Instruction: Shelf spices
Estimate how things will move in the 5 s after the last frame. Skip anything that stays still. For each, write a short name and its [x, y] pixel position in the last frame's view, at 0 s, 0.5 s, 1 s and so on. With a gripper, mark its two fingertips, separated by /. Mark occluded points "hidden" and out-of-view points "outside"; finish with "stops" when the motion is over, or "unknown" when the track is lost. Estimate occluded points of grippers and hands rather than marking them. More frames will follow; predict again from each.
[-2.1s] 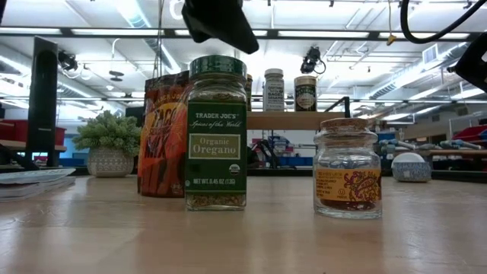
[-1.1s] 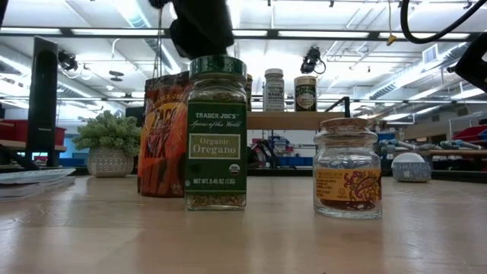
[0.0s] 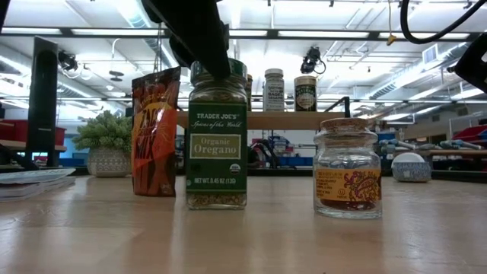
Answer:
green oregano jar: [218, 135] [216, 112] [229, 59] [249, 53] [242, 67] [243, 70] [242, 73] [242, 76] [244, 82] stops
robot's left gripper: [230, 98]/[227, 79] [232, 83]/[227, 60] [241, 38]/[236, 17] [255, 37]/[252, 24] [245, 53]/[245, 46] [243, 60]/[243, 54] [245, 59]/[244, 53] [245, 62]/[244, 56] [250, 68]/[248, 62] [248, 70]/[246, 65] [245, 77]/[244, 74]

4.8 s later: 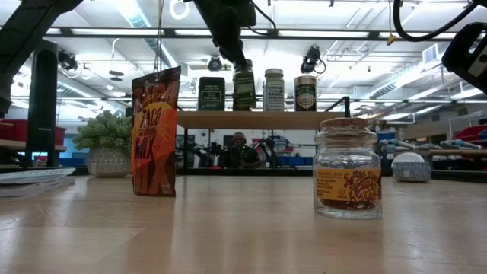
robot's left gripper: [247, 71]/[246, 66] [246, 81]/[245, 76] [247, 79]/[246, 74] [248, 64]/[247, 59] [263, 17]/[259, 2] [253, 8]/outside [179, 25]/[171, 7] [155, 59]/[147, 44] [145, 98]/[135, 89] [144, 101]/[133, 92] [139, 74]/[124, 59]
robot's right gripper: outside outside outside outside outside outside outside [318, 50]/[318, 52] [294, 68]/[294, 69] [278, 75]/[278, 76] [278, 63]/[278, 64]

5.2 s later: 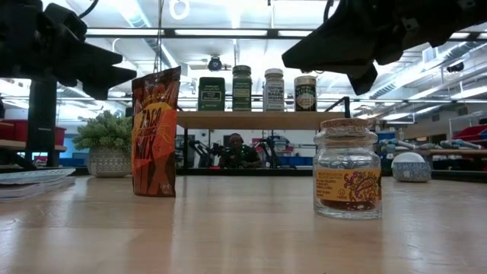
glass jar with cork lid: [347, 169] [347, 169] [347, 169] [347, 169] [336, 169] [311, 169] [291, 169] [271, 169] [250, 168] [238, 168] [238, 168]
robot's left gripper: [136, 74]/[122, 59] [134, 86]/[119, 73] stops
robot's right gripper: [284, 63]/[284, 64] [329, 83]/[328, 83] [414, 121]/[409, 129] [427, 143]/[400, 166] [385, 181]/[352, 194] [346, 156]/[321, 174] [319, 139]/[298, 158] [279, 134]/[269, 145] [264, 94]/[253, 114] [194, 0]/[197, 36] outside/[197, 40]

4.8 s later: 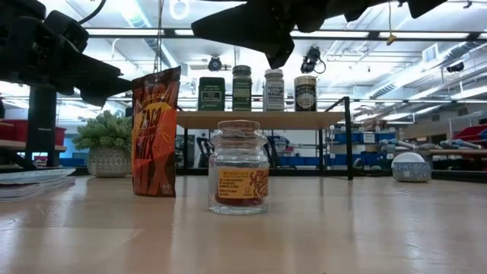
glass jar with cork lid: [238, 168] [238, 168] [238, 168] [243, 169] [249, 169] [252, 169] [254, 168] [278, 128] [299, 69] [310, 61] [313, 82]
robot's right gripper: outside/[195, 36] [217, 57]/[221, 92] [220, 45]/[222, 94] [215, 32]/[216, 70] [208, 123]/[204, 141] [254, 173]/[239, 177] [259, 177]/[247, 180] [279, 142]/[268, 149] [294, 66]/[292, 74] [303, 61]/[307, 65] [306, 83]/[312, 87]

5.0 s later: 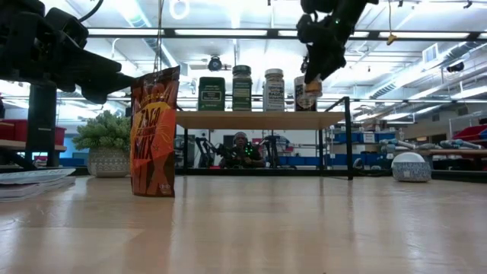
glass jar with cork lid: [313, 82] [312, 97] stops
robot's left gripper: [135, 82]/[120, 68] [135, 81]/[120, 68] [135, 82]/[120, 68] [135, 82]/[120, 68] [135, 82]/[120, 68] [135, 82]/[120, 68] [135, 82]/[120, 68] [135, 82]/[120, 68] [135, 82]/[120, 68] [136, 75]/[121, 61] [137, 47]/[123, 28]
robot's right gripper: [306, 83]/[312, 87] [305, 99]/[312, 103] [305, 102]/[312, 106] [304, 102]/[312, 106] [304, 101]/[312, 106] [304, 101]/[312, 105] [303, 101]/[314, 106] [311, 82]/[323, 91] [334, 73]/[344, 92] [332, 89]/[335, 119] [338, 45]/[331, 94]

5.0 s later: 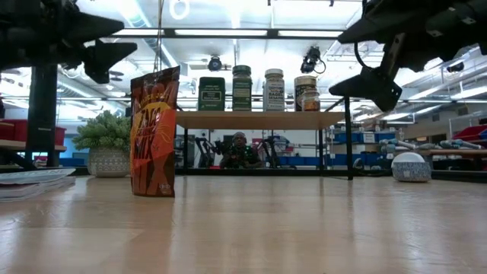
orange taco seasoning packet: [154, 133] [154, 133] [154, 133] [154, 133] [154, 133] [154, 123] [171, 78] [191, 40] [200, 64] [204, 67] [208, 62]
robot's left gripper: [137, 47]/[123, 28] [136, 26]/[123, 2] [148, 32]/[133, 9] [159, 56]/[136, 36] [155, 87]/[126, 71] [147, 86]/[141, 83] [171, 40]/[171, 39] [188, 10]/[188, 10] [196, 46]/[196, 46] [198, 58]/[198, 58] [201, 53]/[201, 53]
robot's right gripper: [338, 45]/[331, 94] [334, 46]/[328, 92] [345, 74]/[342, 108] [344, 73]/[342, 109] [344, 73]/[342, 109] [345, 73]/[343, 109] [345, 76]/[343, 110] [344, 78]/[341, 110] [334, 86]/[334, 112] [320, 97]/[325, 116] [312, 105]/[321, 117]

